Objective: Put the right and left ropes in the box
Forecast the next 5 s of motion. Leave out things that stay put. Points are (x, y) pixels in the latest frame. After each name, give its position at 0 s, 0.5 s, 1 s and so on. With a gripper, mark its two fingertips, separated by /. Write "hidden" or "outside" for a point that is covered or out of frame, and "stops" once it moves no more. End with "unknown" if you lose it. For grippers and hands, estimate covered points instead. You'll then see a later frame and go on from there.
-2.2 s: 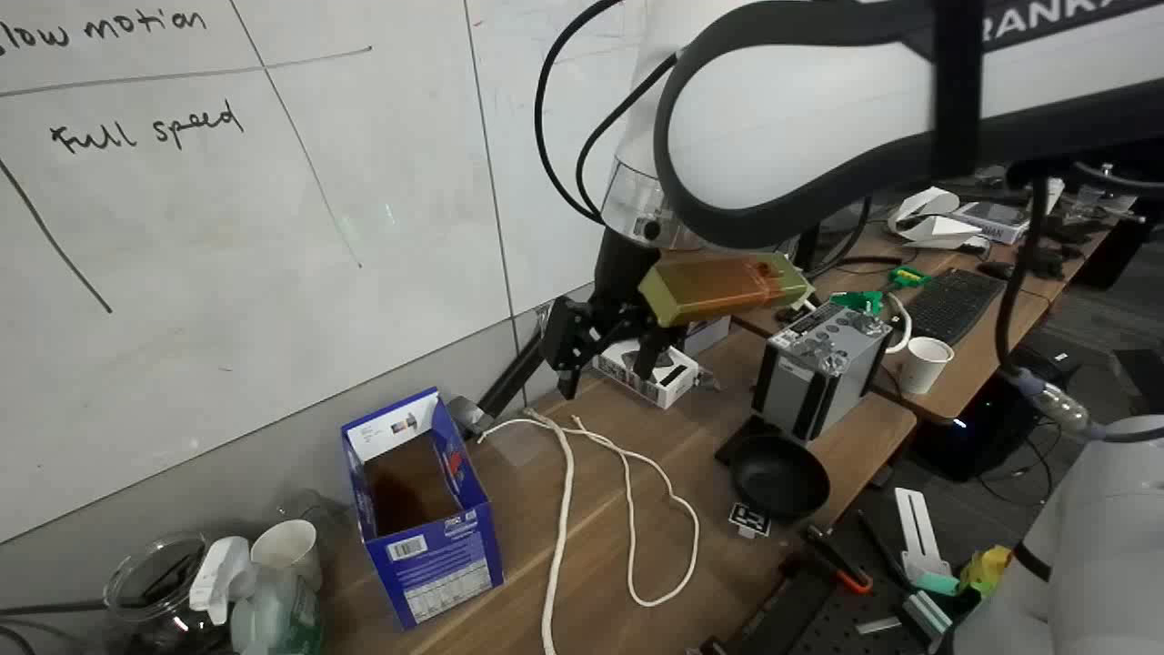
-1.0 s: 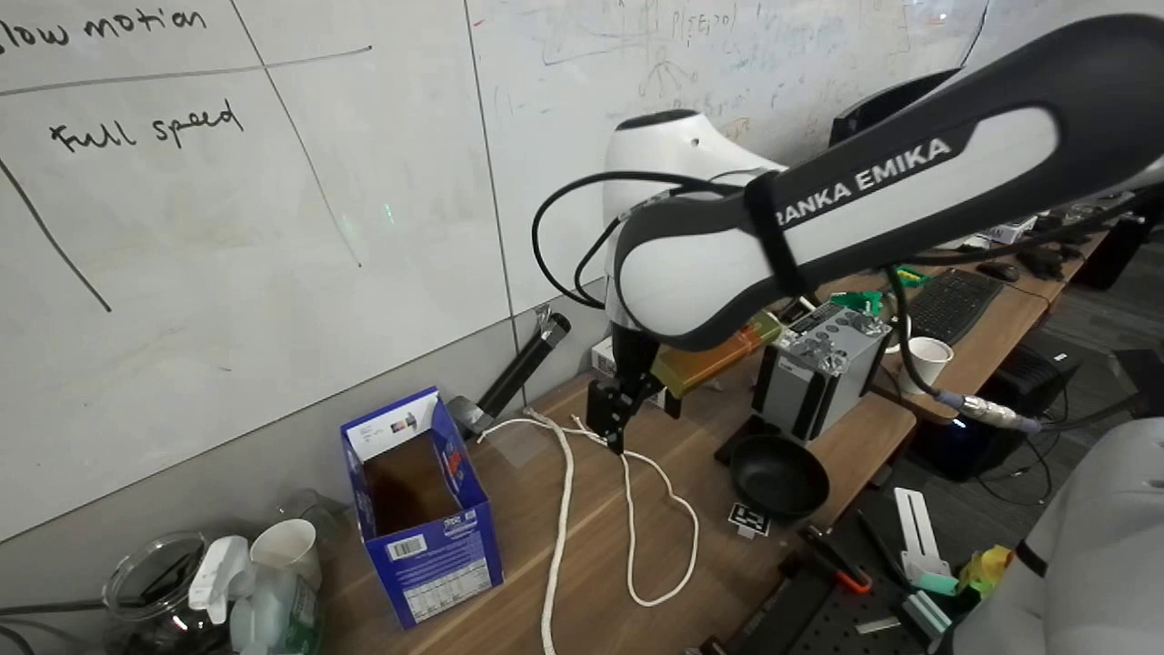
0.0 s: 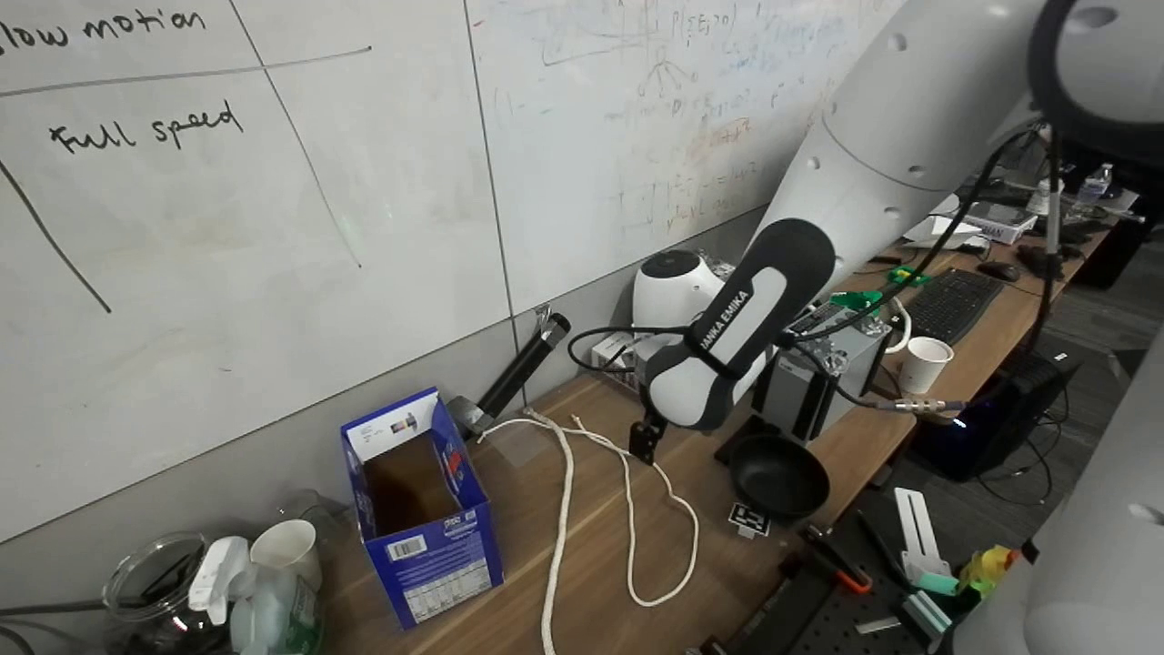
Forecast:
gripper: (674, 424)/(648, 460) (655, 425)/(633, 458) (639, 432)/(619, 462) (629, 435)/(610, 465) (628, 439)/(609, 468) (628, 436)/(609, 465) (628, 438)/(610, 465) (627, 438)/(609, 466) (624, 440)/(608, 466) (615, 444)/(609, 455) (613, 448)/(612, 450)

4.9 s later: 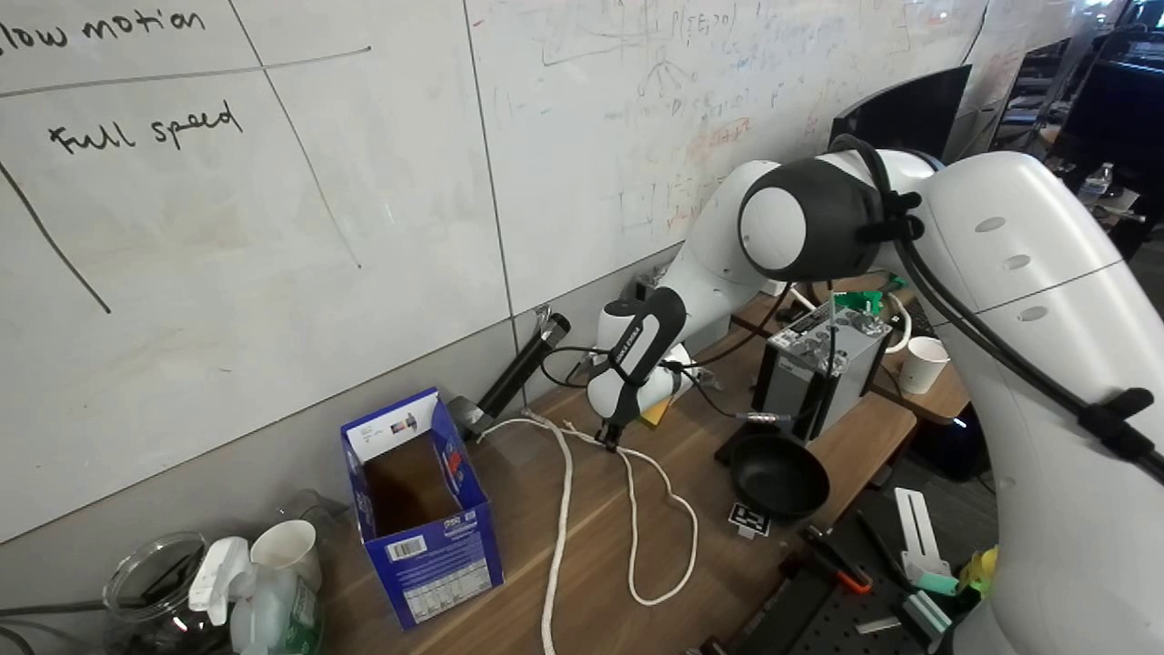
thin white rope: (638, 502) (635, 497) (608, 464) (568, 400) (560, 372) (485, 356) (469, 373) (447, 364) (433, 377) (419, 392) (405, 401)
gripper: (613, 448)/(612, 449) (608, 441)/(607, 442) (580, 402)/(579, 404) (573, 337)/(571, 339) (546, 254)/(544, 256) (472, 256)/(470, 258) (433, 275)/(430, 277) (408, 256)/(406, 258) (389, 254)/(386, 256) (390, 281)/(387, 283) (375, 294)/(372, 296)

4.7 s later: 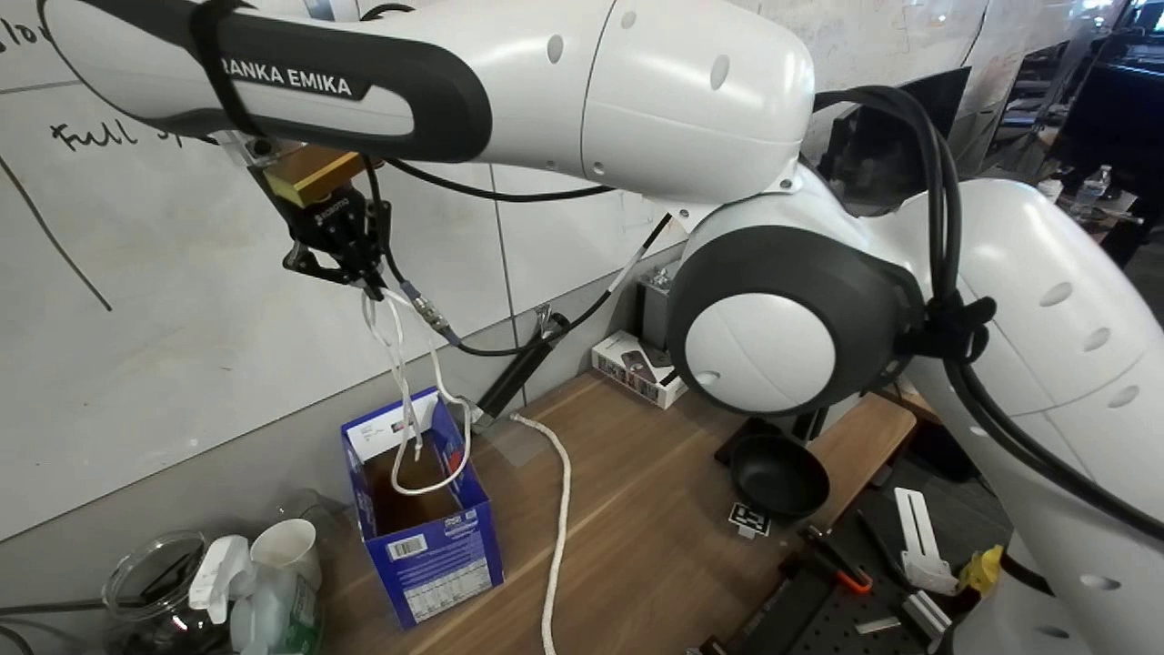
thin white rope: (413, 398) (398, 403) (397, 436) (416, 509) stops
gripper: (386, 290)/(383, 293) (363, 293)/(360, 295) (359, 291)/(353, 295) (375, 278)/(332, 304) (387, 267)/(327, 304) (411, 284)/(354, 321) (438, 324)/(387, 359) (470, 347)/(421, 380) (520, 378)/(474, 410) (584, 428)/(541, 460) (655, 466)/(613, 493)

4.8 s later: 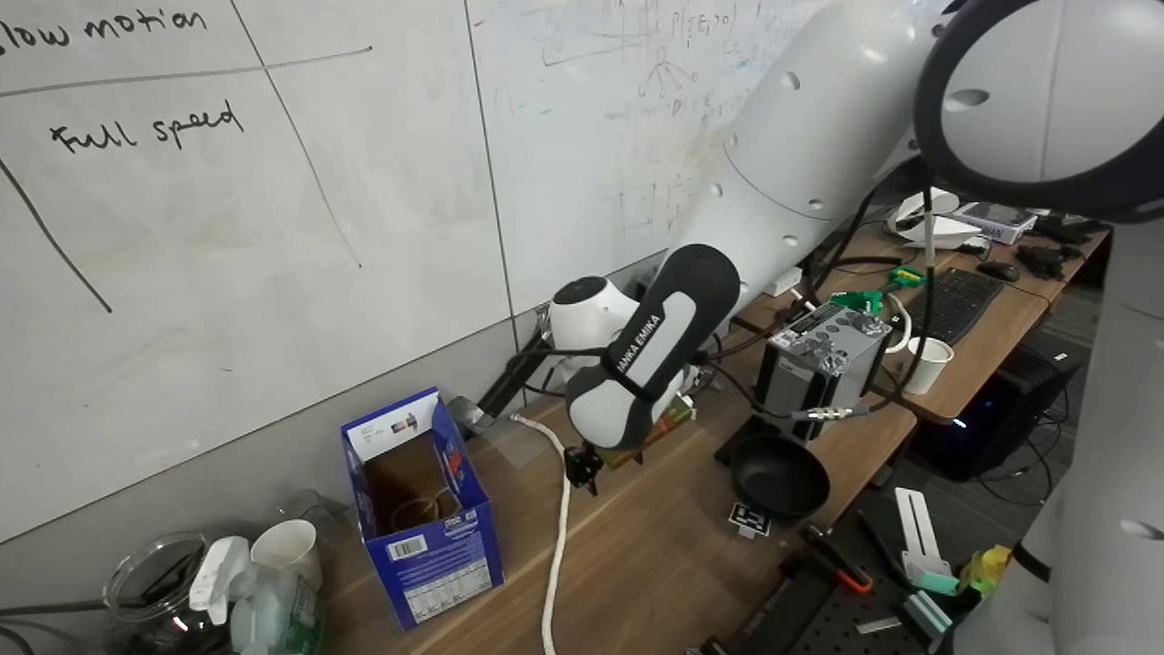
gripper: (634, 459)/(593, 489) (653, 463)/(611, 485) (619, 470)/(575, 490) (606, 488)/(563, 507) (595, 489)/(551, 504) (589, 497)/(544, 511) (593, 502)/(548, 516) stops

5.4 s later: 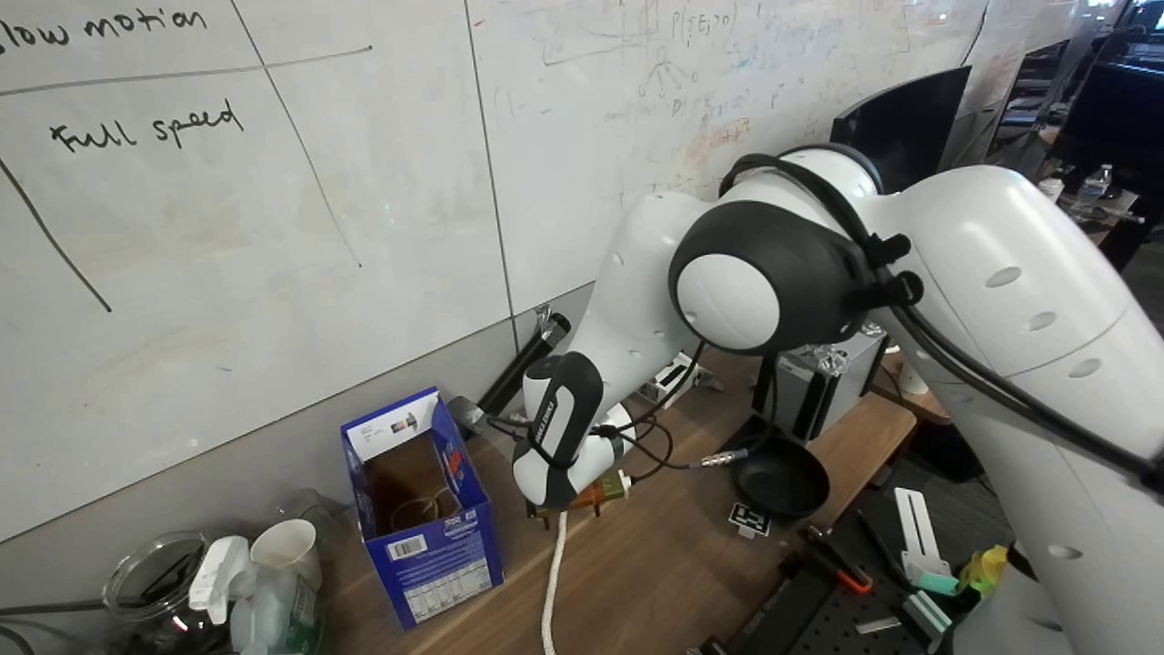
thick white rope: (557, 528) (557, 528) (560, 528) (571, 522) (592, 485) (588, 387) (546, 340) (483, 328) (438, 326) (402, 339) (387, 368)
gripper: (595, 512)/(550, 524) (581, 515)/(557, 522) (569, 517)/(564, 518) (582, 485)/(576, 487) (592, 410)/(586, 413) (594, 312)/(588, 314) (544, 238)/(536, 240) (479, 230)/(471, 233) (432, 215)/(424, 217) (393, 233)/(384, 235) (377, 259)/(369, 261)

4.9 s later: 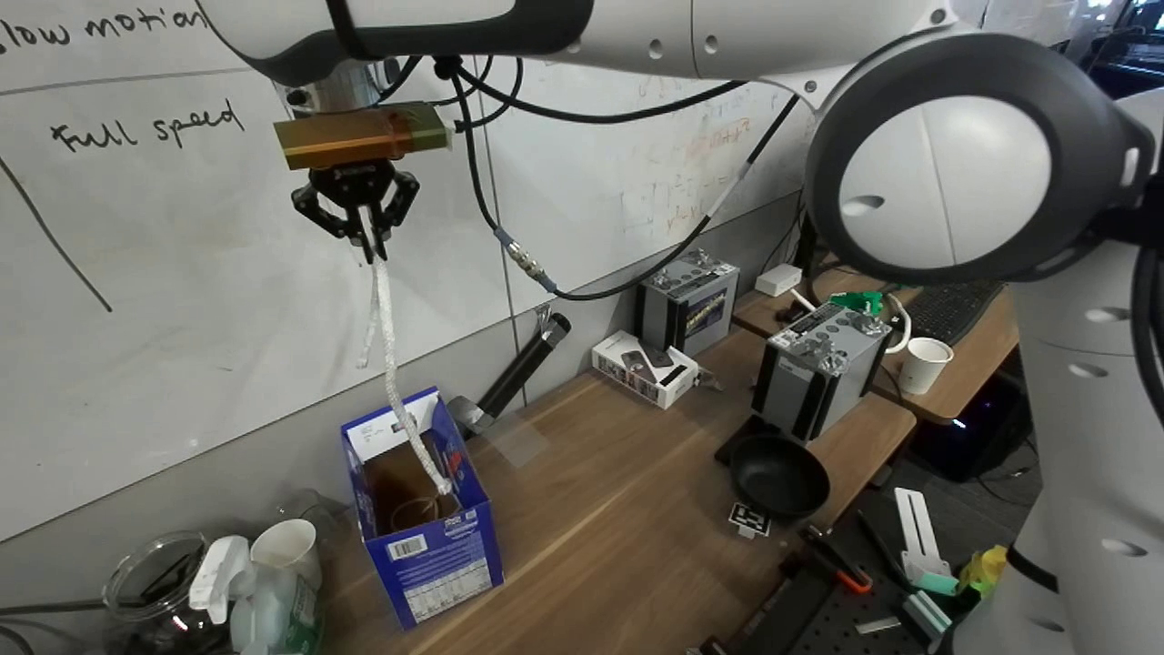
thick white rope: (395, 362) (369, 385) (386, 397) (415, 400) (431, 409) (424, 424) (415, 443) (411, 487) stops
gripper: (383, 254)/(375, 256) (356, 276)/(346, 278) (382, 292)/(372, 294) (423, 298)/(414, 300) (433, 319)/(425, 321) (425, 339)/(417, 341) (419, 353)/(411, 356) (428, 347)/(393, 359) (446, 336)/(381, 359) (526, 354)/(469, 386) (612, 362)/(560, 407)

